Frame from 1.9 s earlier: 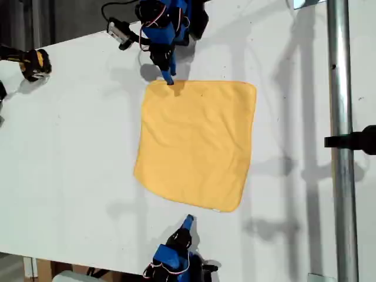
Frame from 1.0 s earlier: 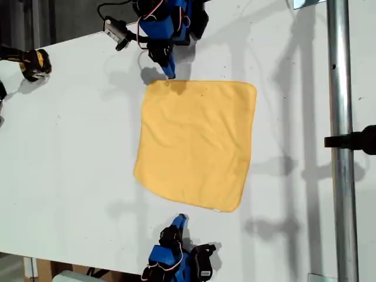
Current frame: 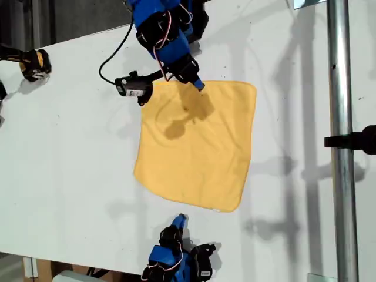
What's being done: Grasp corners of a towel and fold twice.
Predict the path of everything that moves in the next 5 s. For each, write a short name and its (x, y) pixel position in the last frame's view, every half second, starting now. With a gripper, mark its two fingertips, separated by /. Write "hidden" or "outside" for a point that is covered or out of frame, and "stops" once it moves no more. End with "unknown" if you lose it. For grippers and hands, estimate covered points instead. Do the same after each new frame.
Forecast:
robot's left gripper: (183, 214)/(183, 214) (183, 214)/(183, 214) (183, 214)/(183, 214) (183, 214)/(183, 214) (183, 214)/(183, 214) (183, 214)/(183, 214) (183, 214)/(183, 214) (183, 214)/(183, 214) (182, 212)/(182, 212) (178, 213)/(178, 214) (188, 200)/(188, 200)
robot's right gripper: (198, 86)/(198, 86) (210, 87)/(210, 87) (214, 84)/(228, 93) (218, 82)/(234, 95) (231, 82)/(246, 96) (233, 84)/(248, 98) (232, 84)/(243, 95) (235, 90)/(240, 95) (234, 91)/(234, 91) (233, 92)/(233, 93) (233, 94)/(233, 94)

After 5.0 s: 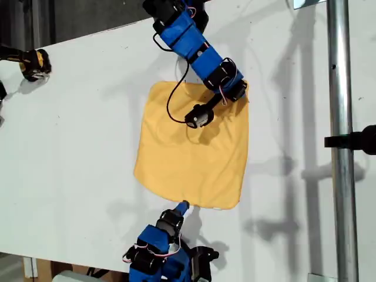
yellow towel: (193, 144) (193, 144) (193, 144) (193, 144) (193, 144) (193, 144) (192, 145) (191, 146) (192, 147) (196, 146) (178, 145)
robot's left gripper: (188, 200)/(188, 200) (208, 200)/(208, 200) (210, 206)/(195, 210) (215, 206)/(200, 211) (221, 204)/(208, 210) (224, 204)/(212, 211) (225, 203)/(224, 204) (225, 201)/(225, 202) (224, 207)/(223, 207) (216, 201)/(215, 201) (166, 188)/(166, 188)
robot's right gripper: (233, 94)/(233, 94) (233, 94)/(233, 94) (233, 95)/(233, 95) (234, 96)/(234, 96) (234, 96)/(234, 96) (234, 97)/(234, 97) (234, 97)/(234, 97) (229, 97)/(229, 97) (236, 98)/(236, 98) (226, 103)/(226, 103) (169, 101)/(169, 101)

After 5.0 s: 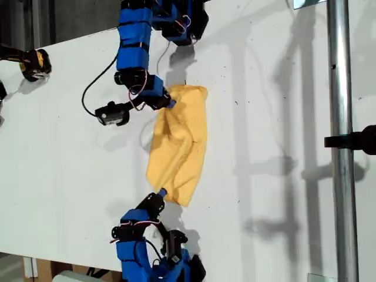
yellow towel: (178, 145) (172, 142) (165, 140) (159, 138) (162, 140) stops
robot's left gripper: (166, 188)/(166, 188) (134, 185)/(133, 186) (124, 183)/(124, 184) (144, 187)/(143, 187) (155, 189)/(155, 190) (167, 189)/(167, 189) (165, 191)/(162, 195) (154, 202)/(150, 211) (169, 210)/(166, 215) (182, 211)/(180, 213) (183, 211)/(180, 213)
robot's right gripper: (169, 101)/(169, 101) (132, 90)/(132, 90) (117, 85)/(117, 85) (145, 87)/(145, 87) (164, 83)/(164, 83) (172, 89)/(172, 89) (173, 80)/(175, 86) (162, 64)/(165, 83) (171, 54)/(169, 74) (174, 54)/(171, 75) (171, 67)/(169, 85)

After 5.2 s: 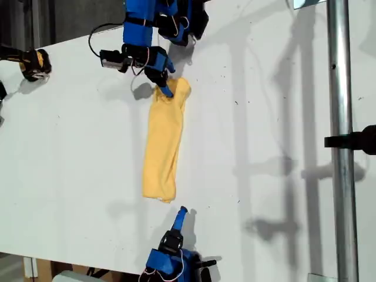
robot's right gripper: (172, 70)/(170, 89) (172, 77)/(172, 95) (168, 94)/(169, 106) (165, 83)/(165, 84) (171, 59)/(171, 59) (158, 100)/(158, 101) (149, 128)/(149, 129) (153, 146)/(153, 147) (135, 155)/(136, 169) (147, 96)/(147, 97) (175, 73)/(175, 74)

